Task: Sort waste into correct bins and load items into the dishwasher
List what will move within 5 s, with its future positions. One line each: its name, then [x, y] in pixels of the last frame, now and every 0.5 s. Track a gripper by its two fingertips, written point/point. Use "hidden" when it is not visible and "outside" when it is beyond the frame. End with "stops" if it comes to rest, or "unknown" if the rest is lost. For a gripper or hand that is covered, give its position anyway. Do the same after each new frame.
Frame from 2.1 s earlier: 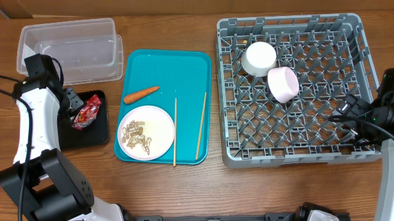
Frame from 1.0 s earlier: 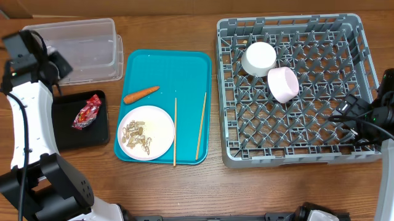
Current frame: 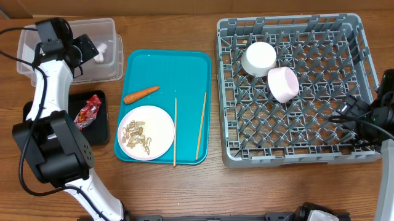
red foil wrapper: [87, 112] [87, 112] [87, 112] [86, 113] [85, 96] [85, 75] [90, 42] hidden [81, 58] stops
robot's left gripper: [77, 56]/[93, 46] [76, 100]/[95, 90] [79, 120]/[98, 112] [91, 124]/[95, 122] [92, 121]/[92, 121] [71, 59]/[71, 59] [70, 43]/[89, 35] [97, 71]/[127, 61] [116, 74]/[148, 72] [127, 80]/[153, 88] [136, 87]/[160, 94]

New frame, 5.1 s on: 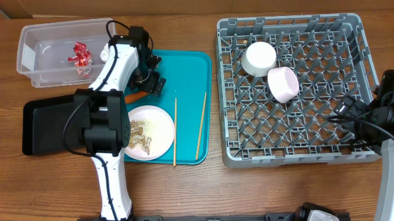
orange carrot: [141, 95] [141, 96] [136, 95] [129, 93] [119, 102] [93, 114] [87, 118] [88, 124] stops
wooden chopstick: [175, 132] [175, 132] [185, 131] [194, 130] stops
robot's left gripper: [137, 88]/[159, 95] [143, 91]/[153, 94] [142, 89]/[144, 90] [133, 71]/[135, 72] [126, 83]/[129, 83] [90, 104]/[92, 103] [79, 107]/[81, 105] [79, 121]/[97, 110] [101, 103]/[122, 93] [152, 104]/[174, 100] [167, 122]/[183, 118]

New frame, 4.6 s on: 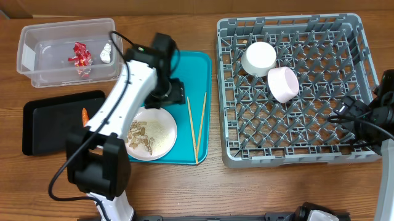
pale pink plate: [148, 133] [148, 133] [148, 133] [151, 132] [149, 128] [142, 122] [135, 115] [124, 109] [100, 110] [77, 112] [83, 106]
peanut shells and rice: [143, 136] [143, 136] [143, 136] [146, 134] [143, 131] [137, 124] [130, 118] [118, 112] [94, 116] [70, 119] [75, 120]
robot's left gripper: [158, 107]/[180, 103] [168, 123]/[183, 120] [171, 125]/[183, 122] [178, 128]/[186, 127] [178, 127]/[179, 127] [170, 115]/[170, 115] [165, 114]/[165, 114] [152, 106]/[152, 106] [115, 101]/[115, 101] [102, 96]/[102, 96] [96, 91]/[96, 91]

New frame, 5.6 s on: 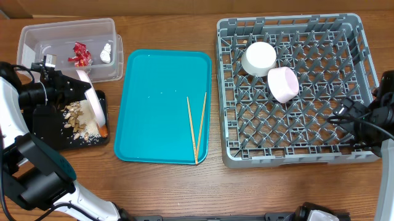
pale pink plate: [91, 98] [90, 100] [90, 100] [105, 95] [121, 90] [136, 85] [143, 94] [149, 103] stops
robot's left gripper: [90, 86]/[90, 86] [88, 87]/[88, 87] [88, 88]/[88, 88] [73, 89]/[73, 89] [78, 87]/[78, 87] [148, 82]/[148, 82] [176, 100]/[176, 100] [167, 105]/[186, 106] [101, 99]/[134, 87] [70, 116]/[101, 96] [57, 122]/[86, 99]
robot's right gripper: [334, 117]/[367, 140] [335, 117]/[367, 140] [334, 117]/[367, 140] [335, 117]/[367, 140] [335, 117]/[367, 140] [335, 117]/[367, 139] [334, 117]/[367, 140] [333, 117]/[365, 139] [291, 99]/[319, 112] [200, 112]/[229, 107] [167, 107]/[193, 102]

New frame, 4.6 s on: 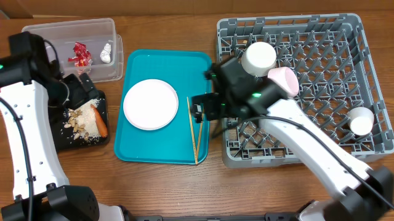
pale pink plate: [151, 104] [151, 104] [151, 107] [152, 117] [165, 107] [210, 83] [298, 54] [365, 34] [351, 48] [336, 55] [328, 61]
robot's left gripper: [66, 118]/[97, 97] [57, 121]/[86, 99] stops
robot's right gripper: [191, 111]/[220, 105] [163, 109]/[188, 102] [165, 116]/[184, 112] [174, 116]/[178, 115] [197, 102]/[197, 102] [232, 60]/[232, 60] [377, 38]/[377, 38] outside [363, 61]/[363, 61] [346, 69]/[346, 69] [305, 74]/[314, 75]

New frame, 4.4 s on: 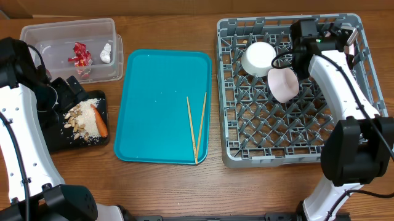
pale pink plate: [337, 54] [330, 60] [322, 66] [316, 71] stops
wooden chopstick: [192, 130] [192, 130] [192, 130] [192, 130] [192, 130] [192, 130] [194, 130] [196, 130] [200, 126] [214, 119] [228, 113]
wooden chopstick: [201, 126] [201, 126] [201, 126] [201, 126] [201, 126] [201, 126] [199, 126] [197, 126] [199, 122] [213, 116] [227, 109]
robot's right gripper: [351, 68]/[351, 68] [312, 72]/[319, 73] [282, 72]/[307, 76] [213, 103]/[236, 101] [184, 122]/[205, 118] [186, 127]/[202, 125] [192, 134]/[201, 133] [198, 135]/[198, 135] [201, 129]/[201, 129] [226, 116]/[226, 116] [236, 107]/[237, 107]

